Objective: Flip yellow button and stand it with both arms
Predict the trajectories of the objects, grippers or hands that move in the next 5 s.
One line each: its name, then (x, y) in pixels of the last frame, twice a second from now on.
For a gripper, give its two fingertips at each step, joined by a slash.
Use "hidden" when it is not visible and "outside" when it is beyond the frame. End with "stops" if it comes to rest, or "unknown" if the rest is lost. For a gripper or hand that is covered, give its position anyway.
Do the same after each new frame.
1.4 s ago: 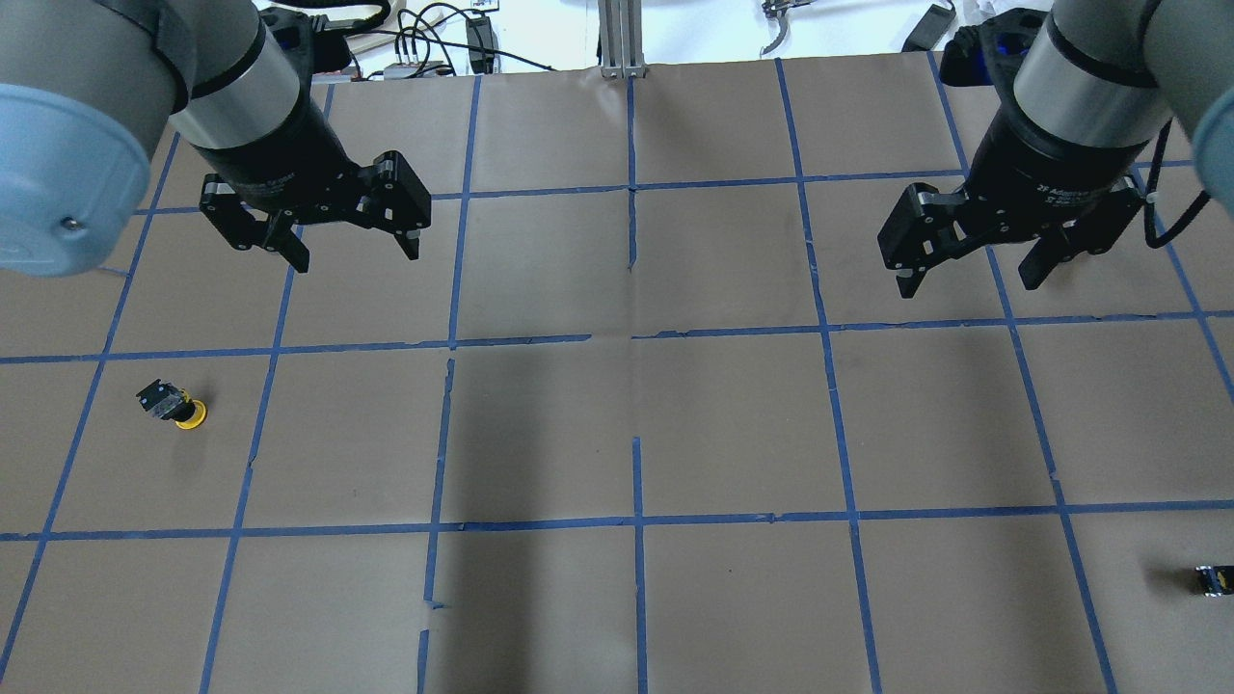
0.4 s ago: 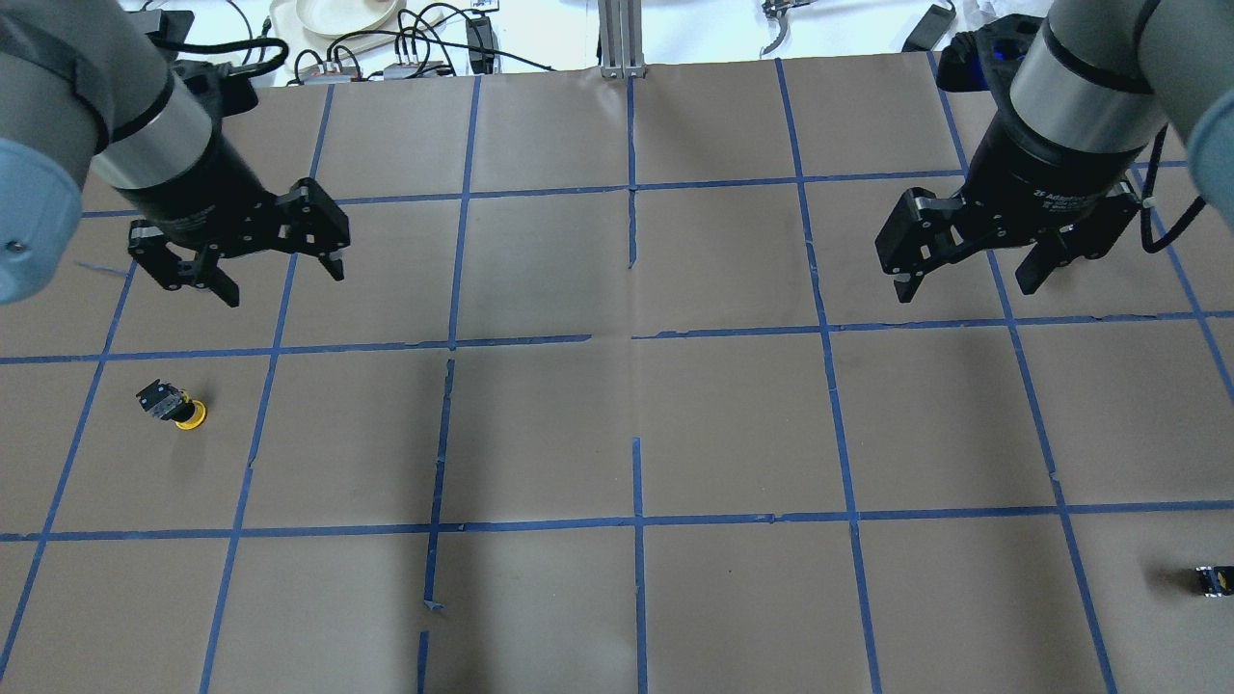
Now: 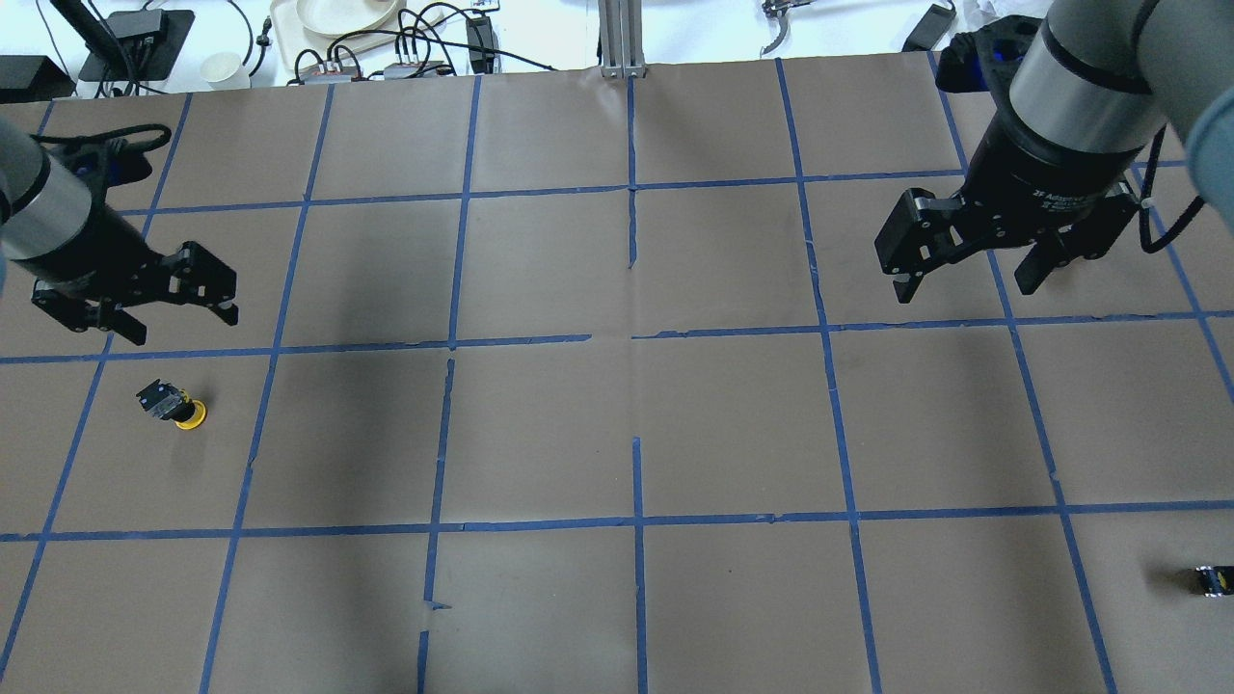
yellow push button: (172, 405) (172, 405) (172, 405) (172, 405) (172, 405) (172, 405) (172, 405) (175, 406) (213, 379) (318, 327) (442, 249)
robot's left gripper: (148, 337)/(233, 319) (109, 392)/(174, 404) (107, 375)/(149, 416) (122, 372)/(156, 417) (139, 384)/(165, 426) (148, 399)/(168, 433) (146, 396)/(163, 426) (152, 392)/(168, 419) (174, 370)/(182, 389) (294, 331)/(302, 344) (433, 255)/(437, 256)
robot's right gripper: (905, 292)/(1016, 285) (904, 290)/(1016, 284) (904, 288)/(1015, 281) (902, 287)/(1012, 280) (904, 285)/(1015, 279) (904, 284)/(1015, 278) (901, 284)/(1012, 278) (899, 284)/(1009, 278) (898, 283)/(1009, 277) (871, 263)/(980, 276) (813, 218)/(903, 276)

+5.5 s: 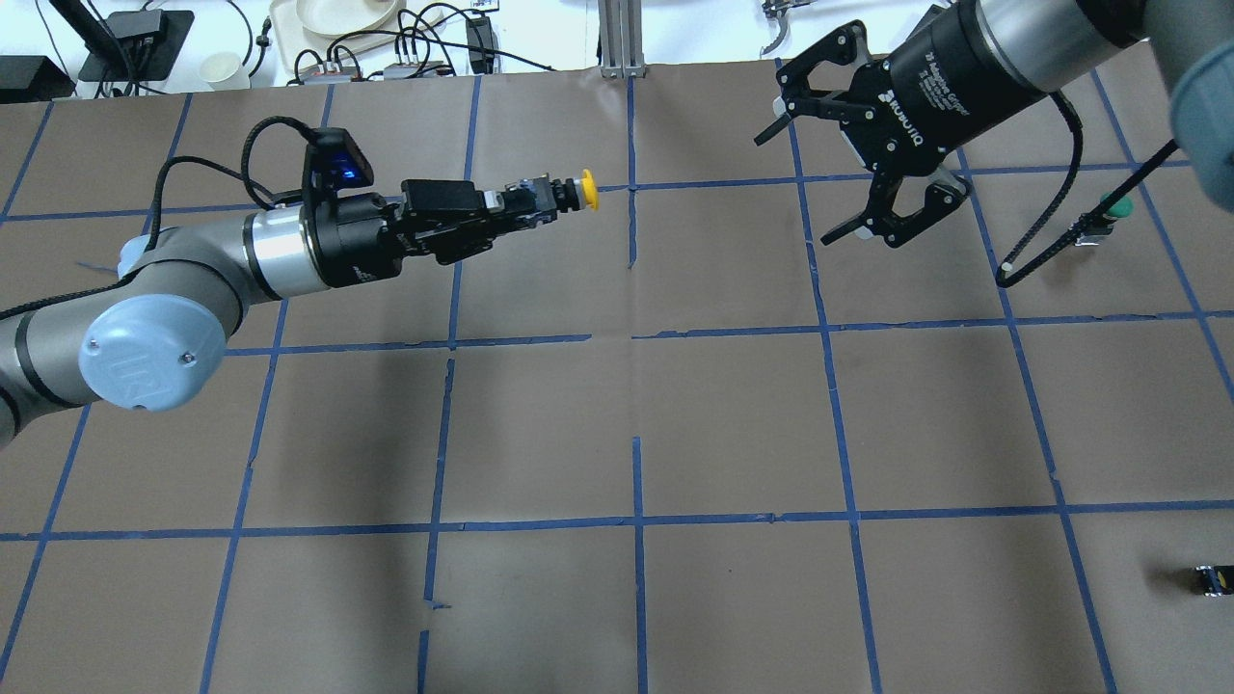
yellow push button: (551, 197) (647, 195) (672, 182) (673, 160) (673, 156) (672, 165) (670, 169) (683, 167) (748, 190) (855, 239) (948, 270)
robot's left gripper: (540, 213)/(538, 199) (632, 214)/(631, 199) (651, 200)/(649, 185) (650, 178)/(648, 162) (650, 176)/(649, 159) (650, 179)/(648, 162) (651, 177)/(649, 159) (635, 197)/(634, 152) (576, 183)/(615, 122) (466, 200)/(542, 161) (325, 251)/(420, 236)
robot's right gripper: (763, 144)/(822, 234) (696, 113)/(747, 208) (677, 100)/(721, 198) (688, 115)/(732, 214) (691, 121)/(737, 223) (688, 146)/(717, 209) (686, 152)/(707, 199) (692, 148)/(712, 193) (762, 163)/(789, 199) (866, 222)/(905, 236) (953, 243)/(991, 247)

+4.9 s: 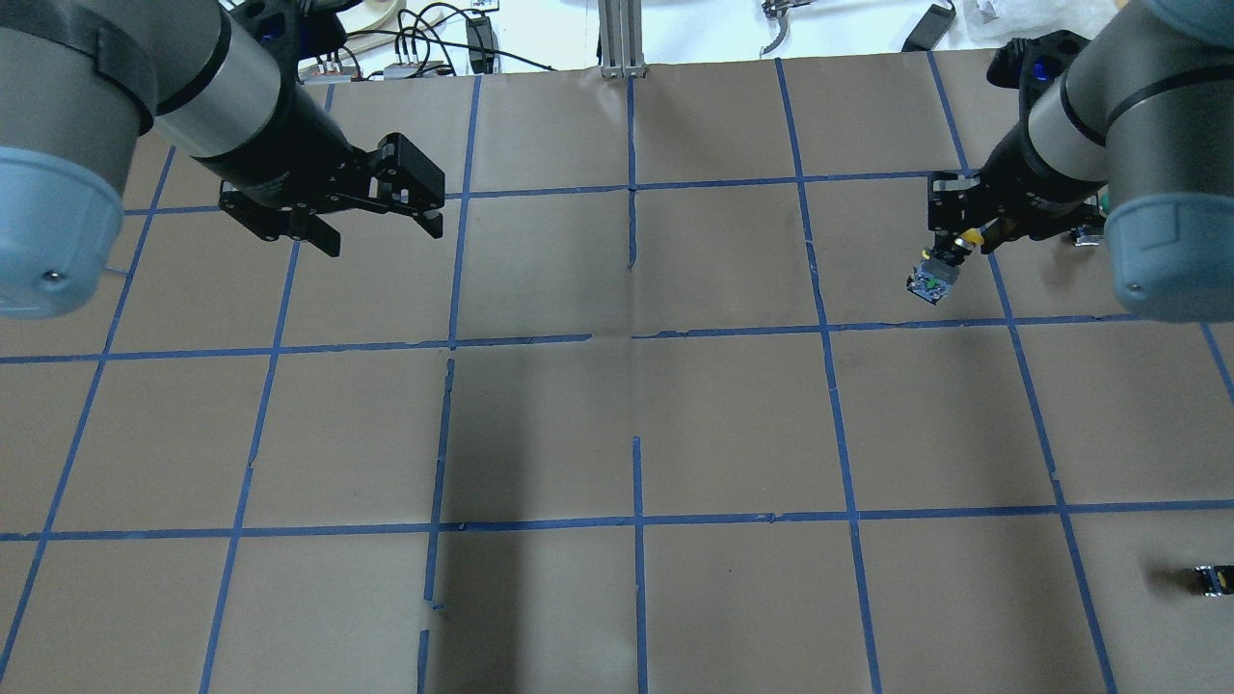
yellow push button: (943, 266) (987, 297) (1055, 322) (1109, 334) hidden hidden hidden hidden hidden hidden hidden
robot's left gripper: (341, 248)/(434, 230) (272, 273)/(373, 268) stops
robot's right gripper: (944, 240)/(982, 244) (984, 267)/(1021, 269) (1060, 296)/(1100, 297) (1116, 307)/(1158, 309) (1134, 312)/(1175, 315) (1137, 326)/(1177, 331) (1149, 338)/(1189, 345) (1151, 343)/(1191, 349) (1144, 343)/(1197, 352) (1127, 337)/(1217, 351) (1123, 330)/(1219, 343)

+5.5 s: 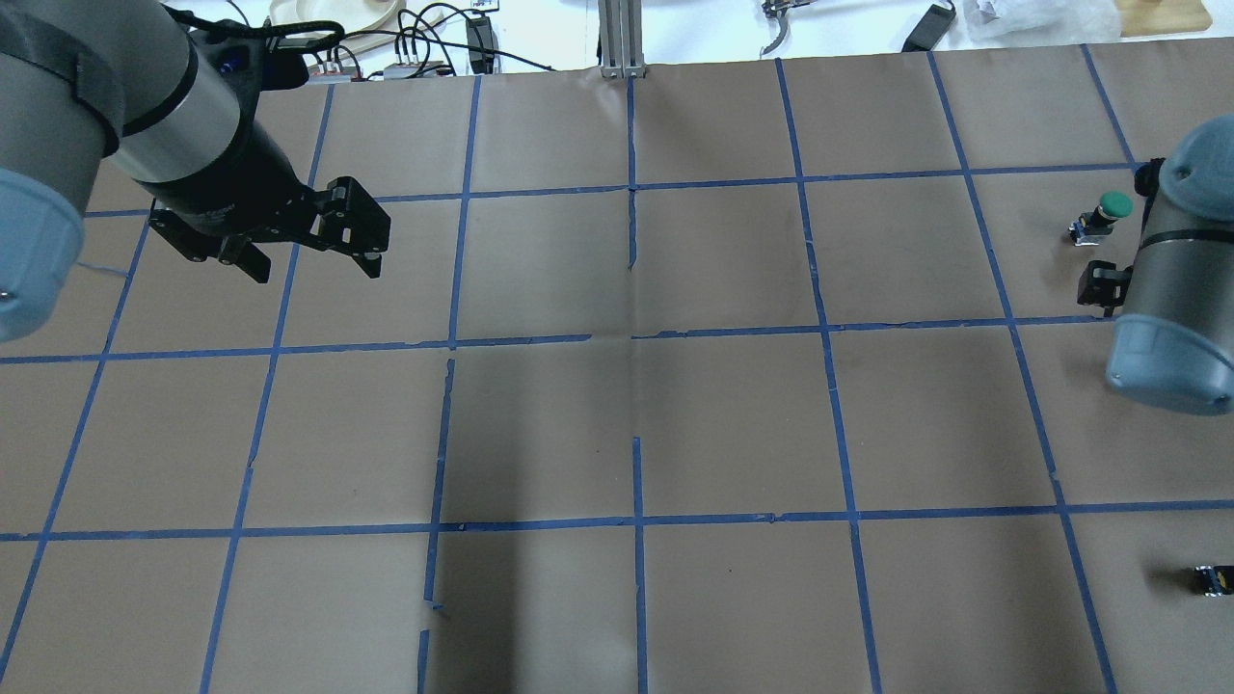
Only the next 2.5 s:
robot's right gripper: (1115, 308)/(1218, 315) (1042, 288)/(1143, 301) (912, 255)/(1012, 257) (872, 268)/(976, 262) (896, 292)/(1000, 282) (897, 287)/(1002, 278)

